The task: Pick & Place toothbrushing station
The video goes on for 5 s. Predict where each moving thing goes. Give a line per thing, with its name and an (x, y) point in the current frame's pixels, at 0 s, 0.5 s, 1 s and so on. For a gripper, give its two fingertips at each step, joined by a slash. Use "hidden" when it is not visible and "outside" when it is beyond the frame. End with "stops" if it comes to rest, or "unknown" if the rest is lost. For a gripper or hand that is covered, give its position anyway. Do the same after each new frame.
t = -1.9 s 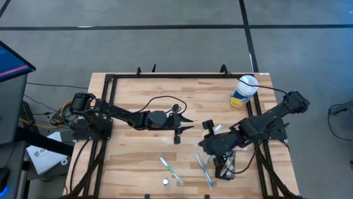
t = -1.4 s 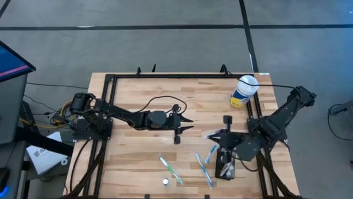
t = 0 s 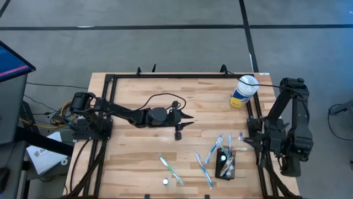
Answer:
wrapped pale blue toothbrush: (244, 139) (247, 136) (246, 139) (244, 135) (243, 131) (243, 132) (241, 133) (236, 133) (231, 133) (230, 134) (228, 134)
robot's left gripper: (193, 117)/(194, 121) (193, 115)/(194, 119) (193, 115)/(194, 119) (197, 114)/(197, 118) (213, 118)/(213, 122) (226, 122)/(225, 127) (226, 122)/(225, 129) (226, 125)/(225, 131) (225, 130)/(224, 136) (225, 131)/(225, 132) (225, 131)/(224, 132)
robot's right gripper: (242, 139)/(242, 139) (245, 130)/(245, 130) (242, 141)/(242, 141) (238, 131)/(238, 131) (238, 126)/(238, 126) (237, 126)/(237, 126) (236, 127)/(236, 127) (227, 129)/(227, 129) (221, 127)/(221, 127) (221, 128)/(221, 128) (226, 135)/(227, 127)

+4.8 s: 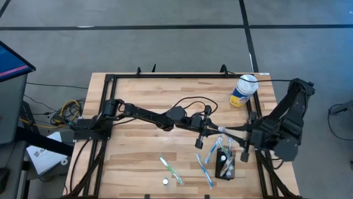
wrapped pale blue toothbrush: (228, 134) (227, 134) (227, 134) (226, 136) (223, 140) (222, 144) (222, 147) (223, 149) stops
robot's left gripper: (225, 132)/(224, 132) (225, 131)/(225, 131) (225, 131)/(225, 131) (224, 134)/(224, 134) (223, 138)/(223, 138) (221, 142)/(221, 142) (222, 145)/(222, 145) stops
robot's right gripper: (224, 132)/(225, 128) (224, 134)/(225, 125) (233, 118)/(233, 114) (243, 124)/(242, 121) (239, 130)/(238, 127) stops

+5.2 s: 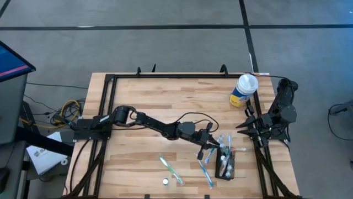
robot's left gripper: (222, 147)/(222, 147) (223, 146)/(222, 146) (225, 147)/(225, 147) (225, 147)/(224, 149) (224, 145)/(223, 150) (225, 144)/(224, 149) (223, 147)/(223, 148) (224, 148)/(223, 149) (224, 145)/(222, 151) (223, 143)/(221, 151) (211, 148)/(209, 155)

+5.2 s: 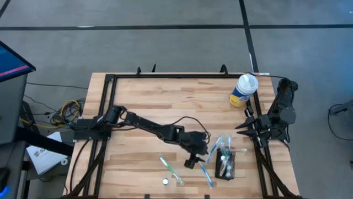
wrapped green toothbrush: (171, 170) (171, 170) (171, 170) (171, 170) (171, 170) (171, 170) (173, 166) (176, 159) (185, 149) (191, 138) (204, 135)
robot's left gripper: (207, 154)/(205, 161) (199, 154)/(197, 161) (184, 154)/(182, 161) (165, 154)/(162, 161) (165, 155)/(162, 162) (164, 158)/(161, 164) (163, 157)/(162, 161) (165, 154)/(165, 154) (173, 147)/(173, 147) (186, 139)/(186, 139) (196, 135)/(196, 135)

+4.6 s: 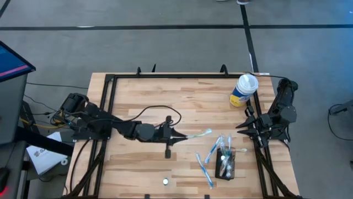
wrapped green toothbrush: (192, 136) (206, 135) (216, 135) (218, 136) (218, 136) (218, 135) (218, 132) (216, 131) (221, 131) (231, 137) (243, 143)
robot's left gripper: (188, 137)/(188, 137) (199, 135)/(199, 136) (210, 137)/(210, 138) (212, 139)/(212, 139) (212, 137)/(212, 138) (212, 136)/(212, 137) (212, 133)/(212, 134) (212, 131)/(212, 134) (211, 131)/(211, 136) stops
robot's right gripper: (237, 132)/(236, 128) (239, 131)/(238, 127) (239, 137)/(238, 133) (232, 135)/(231, 126) (226, 135)/(225, 125) (227, 138)/(225, 131) (225, 133)/(224, 128) (224, 131)/(224, 131) (227, 130)/(226, 130) (238, 136)/(238, 136) (246, 143)/(246, 143)

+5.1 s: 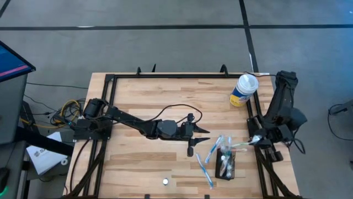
wrapped green toothbrush: (245, 144) (246, 154) (248, 165) (242, 171) (237, 174) (233, 174) (230, 174) stops
robot's right gripper: (249, 144)/(249, 144) (251, 156)/(251, 156) (252, 167)/(252, 167) (243, 174)/(243, 174) (239, 176)/(239, 176) (235, 175)/(235, 175) (230, 174)/(230, 174) (230, 176)/(230, 176) (231, 178)/(230, 178) (230, 179)/(230, 176) (231, 179)/(230, 173)

